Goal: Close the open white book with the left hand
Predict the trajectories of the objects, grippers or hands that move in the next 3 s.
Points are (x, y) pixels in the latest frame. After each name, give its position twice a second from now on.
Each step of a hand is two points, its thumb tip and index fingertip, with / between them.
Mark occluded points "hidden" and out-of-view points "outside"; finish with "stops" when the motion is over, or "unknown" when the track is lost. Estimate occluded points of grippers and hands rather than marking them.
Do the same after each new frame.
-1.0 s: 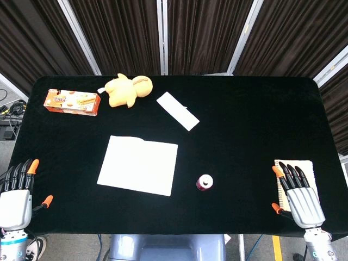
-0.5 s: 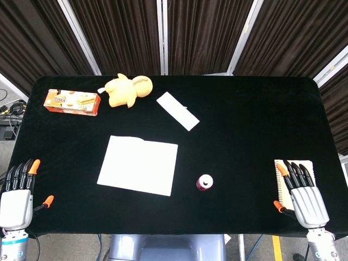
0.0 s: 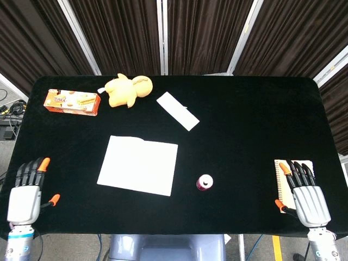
white book: (138, 165) (138, 165) (138, 165) (139, 165) (141, 162) (144, 159) (157, 162)
left hand: (59, 195)/(48, 158) (88, 189)/(92, 154) (104, 188)/(112, 157) (112, 186)/(121, 157) (114, 181)/(123, 156) (116, 178)/(129, 154) (132, 179)/(148, 153)

